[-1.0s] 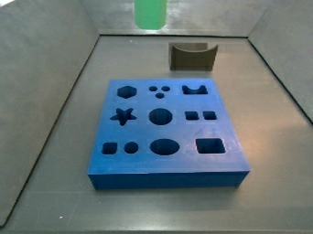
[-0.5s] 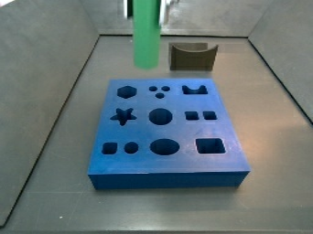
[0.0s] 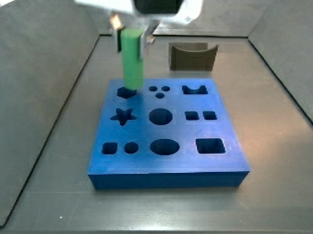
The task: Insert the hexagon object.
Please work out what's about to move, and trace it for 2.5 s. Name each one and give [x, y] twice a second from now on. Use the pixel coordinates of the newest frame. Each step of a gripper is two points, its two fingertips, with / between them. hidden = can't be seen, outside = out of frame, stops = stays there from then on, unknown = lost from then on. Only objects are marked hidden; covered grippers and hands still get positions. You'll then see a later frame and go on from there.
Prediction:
green hexagonal peg: [133, 59] [128, 65] [123, 69] [116, 75] [123, 79] [121, 83]
gripper: [141, 56]/[123, 51] [135, 63]/[118, 58] [134, 65]/[117, 61] [123, 77]/[107, 73] [129, 84]/[115, 79] [127, 86]/[113, 81]

